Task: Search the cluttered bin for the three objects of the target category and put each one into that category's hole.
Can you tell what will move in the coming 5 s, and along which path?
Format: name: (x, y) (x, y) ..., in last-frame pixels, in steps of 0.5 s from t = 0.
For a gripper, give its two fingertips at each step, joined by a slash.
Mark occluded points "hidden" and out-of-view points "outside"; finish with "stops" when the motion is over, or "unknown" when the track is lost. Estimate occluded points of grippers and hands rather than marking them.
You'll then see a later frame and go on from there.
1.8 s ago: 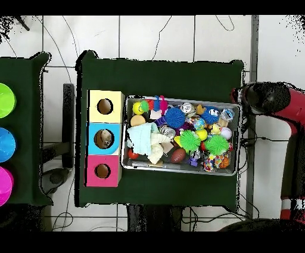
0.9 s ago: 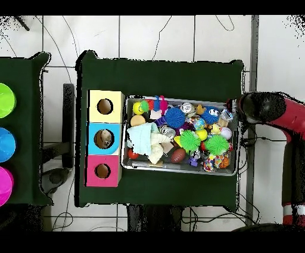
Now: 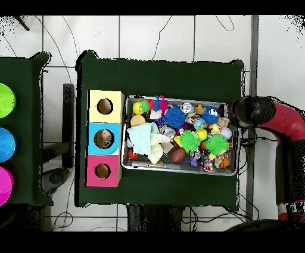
gripper: (221, 110)/(230, 109) (218, 111)/(226, 110) (221, 111)/(230, 110) (226, 109)/(235, 108) (225, 109)/(233, 109) (225, 109)/(233, 109) (229, 109)/(229, 109) (229, 111)/(229, 111) (232, 116)/(232, 116) (237, 120)/(237, 120) (232, 124)/(232, 124)

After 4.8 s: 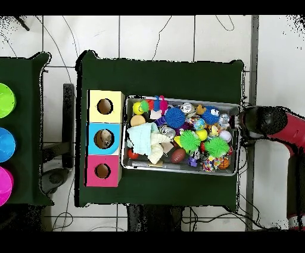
gripper: (236, 122)/(236, 122) (226, 127)/(226, 127) (222, 125)/(230, 124) (221, 123)/(230, 122) (221, 119)/(229, 119) (222, 115)/(231, 116) (222, 115)/(231, 116) (223, 114)/(230, 116) (223, 113)/(229, 115) (224, 110)/(229, 113) (224, 109)/(229, 112)

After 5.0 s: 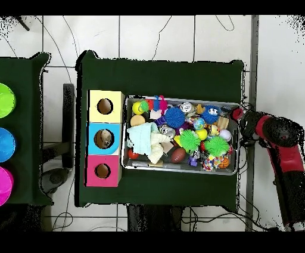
crushed silver and blue can: (227, 112) (227, 112) (226, 111) (226, 111) (222, 111) (221, 110) (225, 110) (231, 111) (223, 119) (198, 131) (179, 144)
gripper: (224, 109)/(229, 112) (223, 108)/(228, 111) (224, 108)/(227, 110) (224, 108)/(227, 110) (221, 109)/(225, 111) (222, 109)/(226, 110) (229, 106)/(233, 107) (239, 106)/(244, 108) (229, 116)/(234, 118) (200, 129)/(204, 131) (185, 141)/(189, 143)

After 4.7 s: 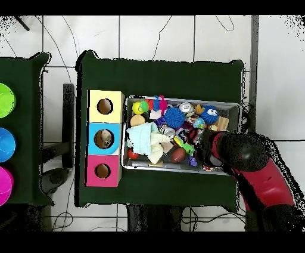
crushed silver and blue can: (187, 136) (174, 149) (149, 157) (126, 151) (130, 149) (128, 152) (118, 150) (114, 141) (114, 130) (117, 125) (116, 128)
gripper: (189, 135)/(194, 137) (179, 148)/(183, 151) (153, 155)/(157, 158) (130, 150)/(133, 153) (137, 145)/(140, 149) (133, 152)/(137, 156) (117, 147)/(120, 152) (116, 136)/(119, 141) (119, 121)/(122, 126) (123, 118)/(126, 123) (122, 121)/(125, 125)

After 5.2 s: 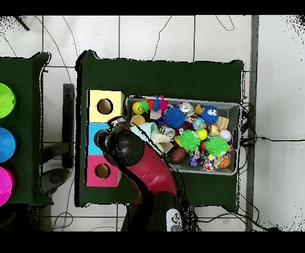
crushed silver and blue can: (116, 129) (113, 139) (113, 143) (112, 140) (106, 138) stops
gripper: (122, 123)/(124, 128) (118, 135)/(120, 139) (121, 138)/(123, 142) (120, 137)/(120, 137) (105, 142)/(105, 142) (96, 153)/(96, 153) (111, 178)/(111, 178) (153, 177)/(153, 177) (183, 166)/(183, 166) (174, 161)/(174, 161) (163, 158)/(163, 158)

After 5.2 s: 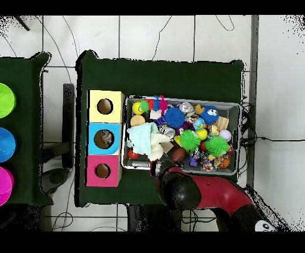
gripper: (162, 160)/(162, 160) (168, 164)/(168, 164) (171, 161)/(171, 161) (178, 161)/(178, 161) (188, 158)/(188, 158) (192, 144)/(192, 144) (199, 130)/(199, 130) (210, 131)/(210, 131) (219, 131)/(221, 132) (216, 130)/(225, 134) (217, 132)/(226, 135)

